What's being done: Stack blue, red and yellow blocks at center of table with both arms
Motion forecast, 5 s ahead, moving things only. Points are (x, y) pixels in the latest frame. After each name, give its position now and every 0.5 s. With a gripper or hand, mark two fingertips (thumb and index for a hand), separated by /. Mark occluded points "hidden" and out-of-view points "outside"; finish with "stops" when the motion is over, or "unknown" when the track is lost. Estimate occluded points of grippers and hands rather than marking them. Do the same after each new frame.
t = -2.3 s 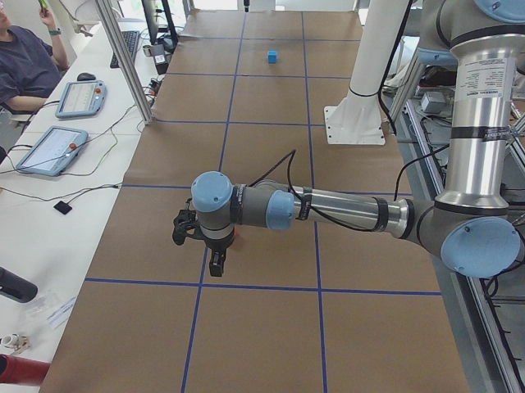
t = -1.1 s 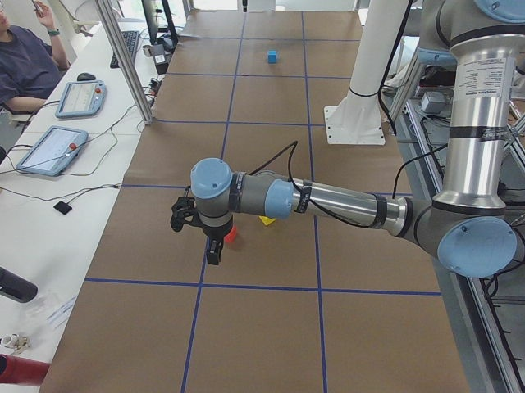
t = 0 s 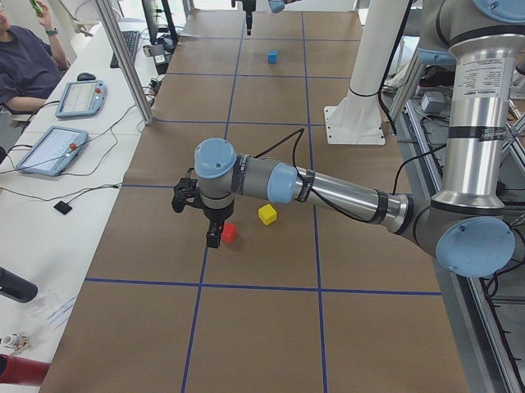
blue block: (272, 56) (272, 56) (272, 56) (272, 56) (272, 56) (272, 56) (265, 55) (252, 61) (239, 83) (241, 104) (244, 113)
robot's right gripper: (251, 39)/(250, 32) (259, 52)/(258, 45) (262, 57)/(261, 50) (267, 60)/(265, 52) (271, 59)/(269, 52) (272, 60)/(271, 54) (271, 58)/(270, 54) (252, 62)/(252, 57) (238, 88)/(238, 82) (241, 112)/(241, 105) (244, 120)/(245, 113)

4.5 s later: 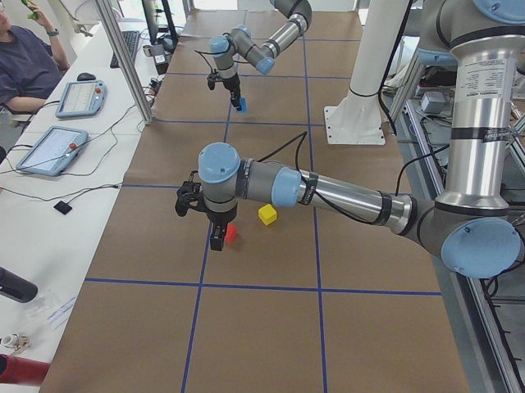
blue block: (241, 106) (244, 114) (246, 118) stops
person's hand: (31, 13)/(28, 4) (31, 13)/(28, 4) (31, 13)/(28, 4) (31, 13)/(28, 4) (31, 13)/(29, 4) (31, 14)/(29, 5) (32, 13)/(32, 4) (38, 11)/(40, 3) stops
robot's left gripper: (219, 246)/(226, 218) (219, 247)/(226, 219) (219, 248)/(226, 220) (219, 248)/(226, 220) (217, 233)/(222, 206) (225, 217)/(225, 193) (227, 218)/(232, 197) (221, 222)/(233, 204) (216, 233)/(229, 215) (214, 237)/(227, 219) (214, 239)/(226, 220)
robot's right gripper: (241, 113)/(241, 106) (244, 120)/(245, 113) (245, 123)/(245, 116) (243, 123)/(244, 112) (229, 101)/(232, 90) (224, 69)/(225, 59) (223, 48)/(221, 40) (223, 43)/(222, 36) stops

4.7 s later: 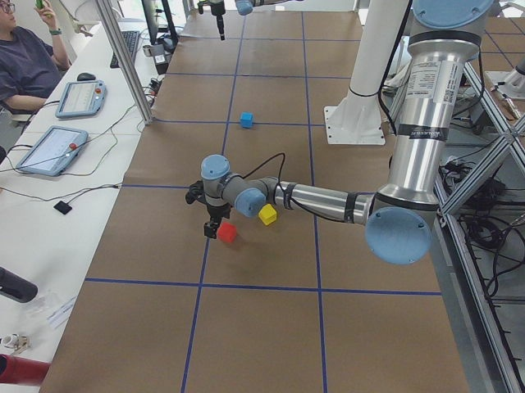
red block: (227, 233) (227, 233) (227, 233) (228, 228) (228, 214) (229, 200) (229, 174) (229, 133) (234, 112) (237, 106) (241, 107)
person's hand: (39, 10)/(43, 2) (39, 12)/(43, 6) (39, 15)/(43, 9) (40, 18)/(44, 12) (43, 22)/(46, 16) (45, 27)/(48, 20) (47, 30)/(49, 24) (46, 32)/(49, 25) (45, 31)/(48, 26) (41, 29)/(44, 23) (42, 26)/(44, 20)
robot's left gripper: (214, 238)/(226, 220) (215, 238)/(226, 220) (217, 238)/(228, 220) (219, 240)/(231, 222) (221, 239)/(229, 226) (227, 227)/(233, 216) (221, 182)/(226, 172) (226, 138)/(228, 129) (232, 117)/(232, 109) (234, 110)/(236, 103) (239, 112)/(241, 105)
robot's right gripper: (223, 41)/(222, 34) (224, 41)/(223, 34) (224, 41)/(223, 34) (224, 41)/(223, 34) (224, 41)/(223, 34) (223, 34)/(222, 28) (228, 21)/(226, 14) (241, 12)/(240, 6) (252, 9)/(251, 3) stops

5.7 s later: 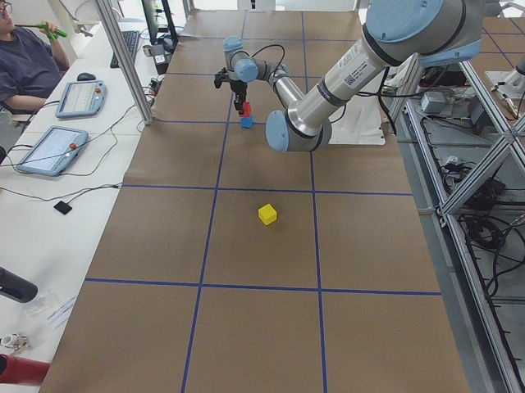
person's hand: (41, 29)/(43, 22) (42, 28)/(44, 22) (43, 27)/(45, 20) (42, 24)/(45, 17) (41, 20)/(44, 15) stops
robot's left gripper: (242, 115)/(244, 108) (243, 116)/(245, 109) (242, 117)/(245, 109) (241, 115)/(244, 103) (239, 116)/(243, 103) (250, 154)/(255, 139) (270, 187)/(271, 170) (269, 202)/(261, 184) (272, 208)/(263, 191) (273, 213)/(265, 196) (272, 216)/(264, 199)

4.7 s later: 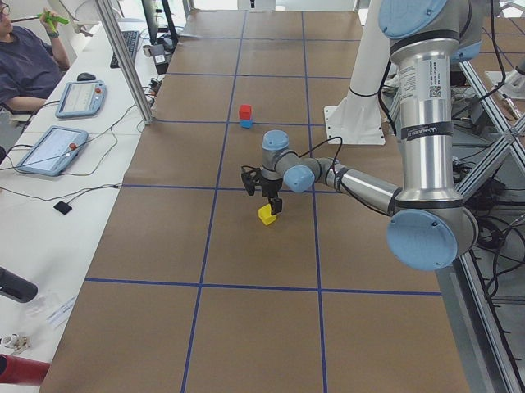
yellow block: (267, 214) (267, 214) (267, 214) (267, 214) (266, 213) (271, 196) (263, 154) (249, 107) (247, 100) stops
robot's left gripper: (273, 214)/(265, 197) (271, 216)/(263, 199) (270, 218)/(262, 201) (271, 222)/(263, 206) (269, 222)/(263, 208) (272, 210)/(268, 200) (266, 165)/(265, 156) (248, 113)/(250, 106) (245, 99)/(247, 92) (245, 104)/(246, 97) (244, 106)/(246, 99)

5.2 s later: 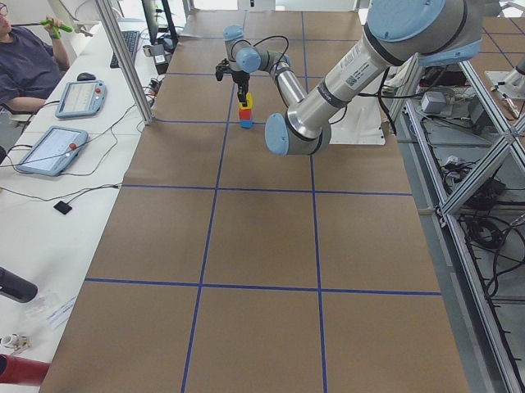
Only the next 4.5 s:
person's hand: (44, 25)/(48, 19) (39, 23)/(40, 16) (34, 20)/(33, 13) (41, 23)/(43, 16) (43, 25)/(46, 18) (41, 23)/(42, 17) (37, 20)/(36, 13) stops
robot's left gripper: (245, 107)/(247, 100) (246, 109)/(247, 101) (246, 109)/(247, 101) (245, 109)/(247, 96) (240, 105)/(242, 92) (228, 151)/(236, 136) (220, 234)/(231, 211) (220, 279)/(226, 250) (218, 282)/(225, 252) (220, 284)/(226, 254)

